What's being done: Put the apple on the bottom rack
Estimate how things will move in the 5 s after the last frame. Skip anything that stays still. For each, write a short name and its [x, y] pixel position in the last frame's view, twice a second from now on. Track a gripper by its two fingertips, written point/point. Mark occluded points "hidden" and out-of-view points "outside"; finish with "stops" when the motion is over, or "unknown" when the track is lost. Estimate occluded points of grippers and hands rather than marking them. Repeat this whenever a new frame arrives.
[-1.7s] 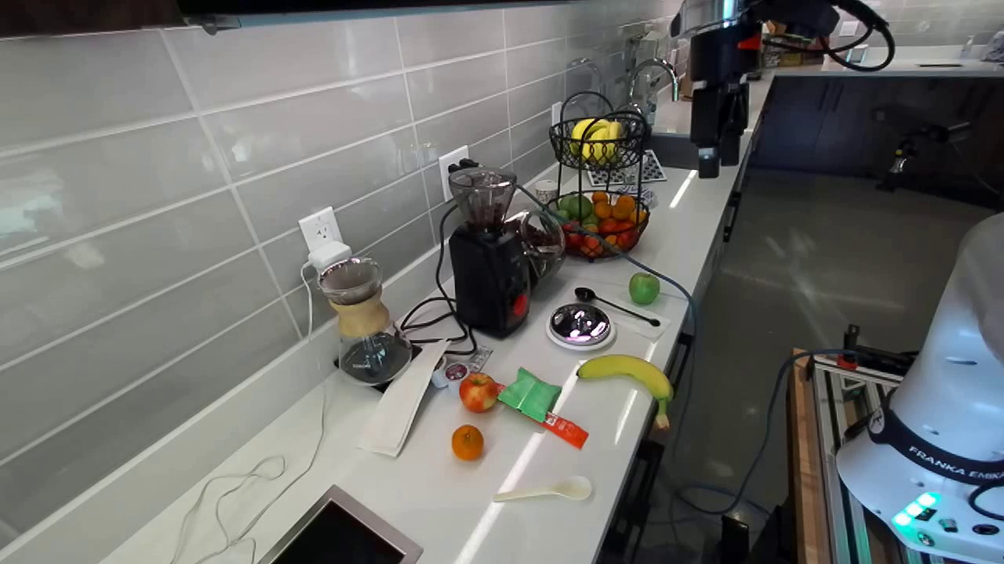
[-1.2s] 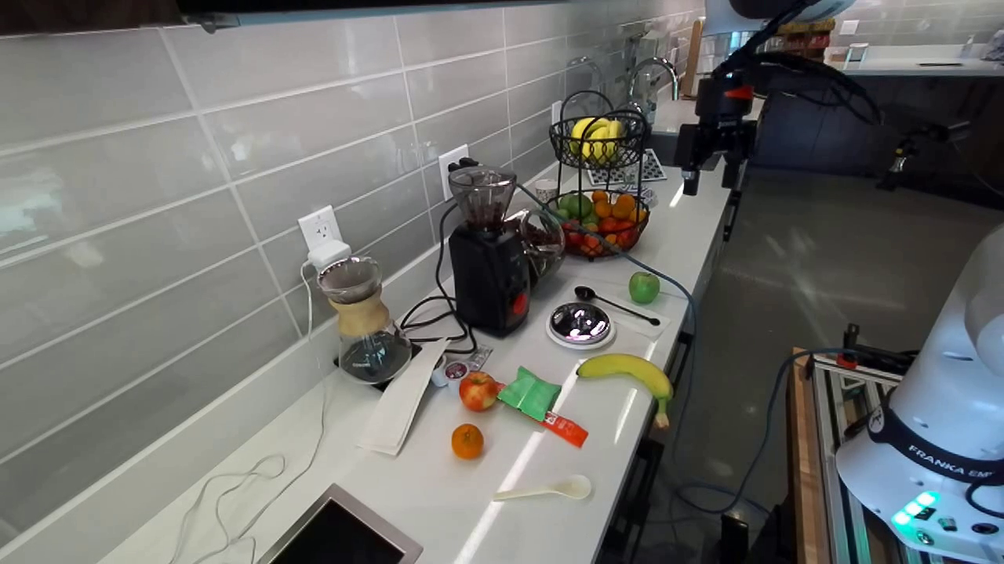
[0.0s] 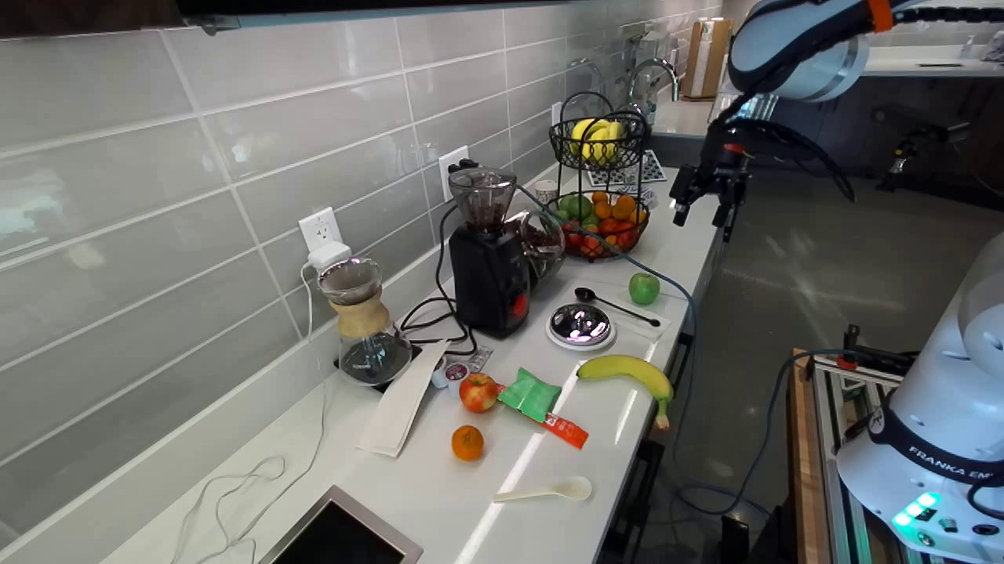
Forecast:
green apple: [643, 288] [643, 288] [643, 288] [643, 288] [642, 288] [640, 289] [637, 290] [635, 289] [634, 286] [637, 272] [651, 266]
gripper: [716, 227]/[681, 226] [696, 254]/[666, 261] [697, 275]/[669, 285] [692, 269]/[663, 278] [675, 270]/[644, 277] [664, 274]/[634, 283] [655, 280]/[625, 290] [646, 284]/[617, 292] [644, 287]/[620, 293] [647, 273]/[622, 277] [660, 271]/[634, 272]

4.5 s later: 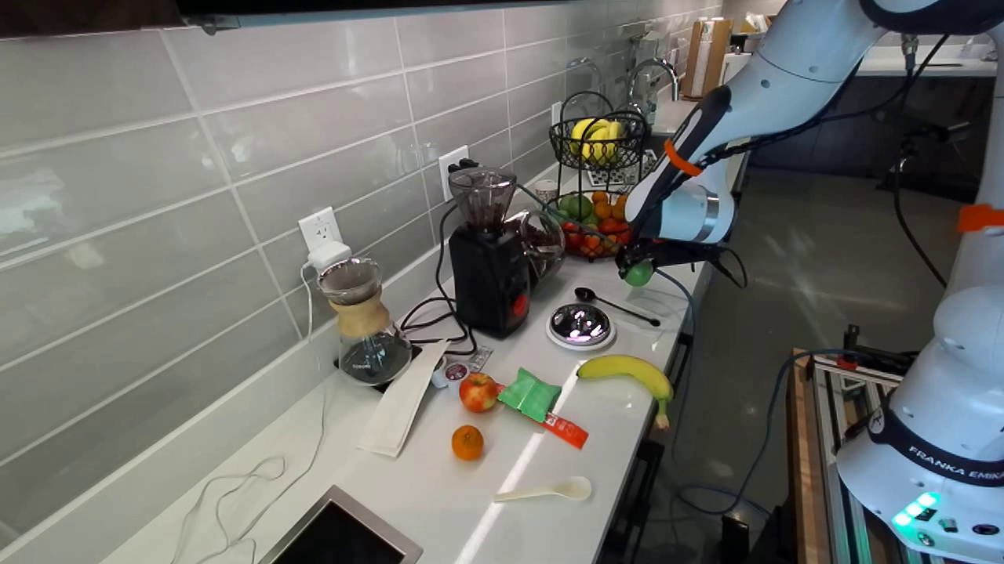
green apple: [637, 271] [653, 265] [677, 249] [669, 232] [644, 224] [618, 216] [608, 210] [602, 211] [596, 215] [595, 219] [604, 230]
gripper: [648, 273]/[623, 277] [662, 270]/[637, 272] [694, 254]/[668, 257] [678, 232]/[654, 236] [647, 221]/[623, 226] [623, 214]/[599, 217] [618, 203]/[594, 207] [614, 210]/[590, 213] [613, 212]/[589, 214] [615, 211]/[585, 212] [618, 202]/[587, 203]

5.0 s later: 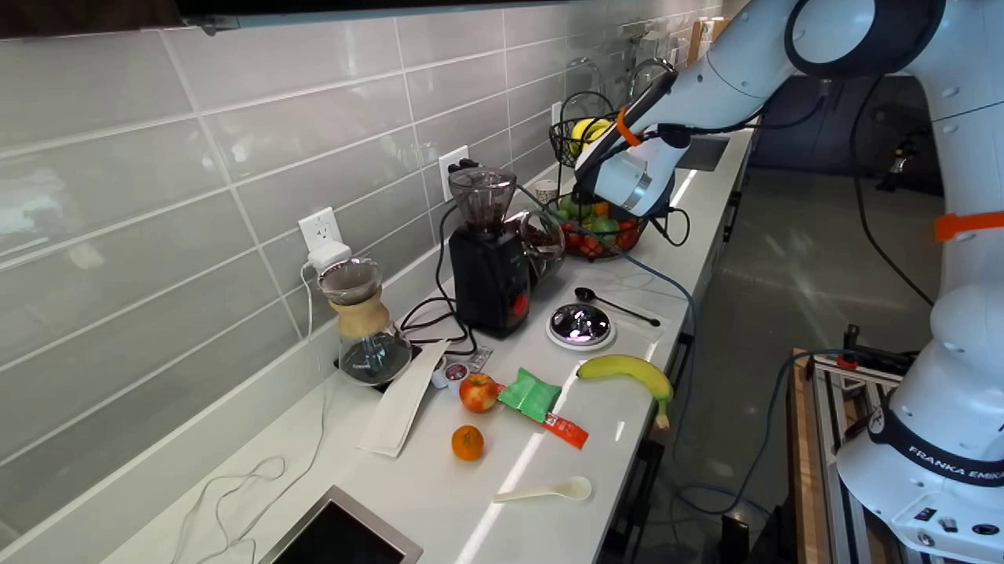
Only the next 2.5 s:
gripper: [618, 202]/[587, 203] [627, 197]/[596, 199] [634, 202]/[603, 204] [634, 209]/[603, 210] stops

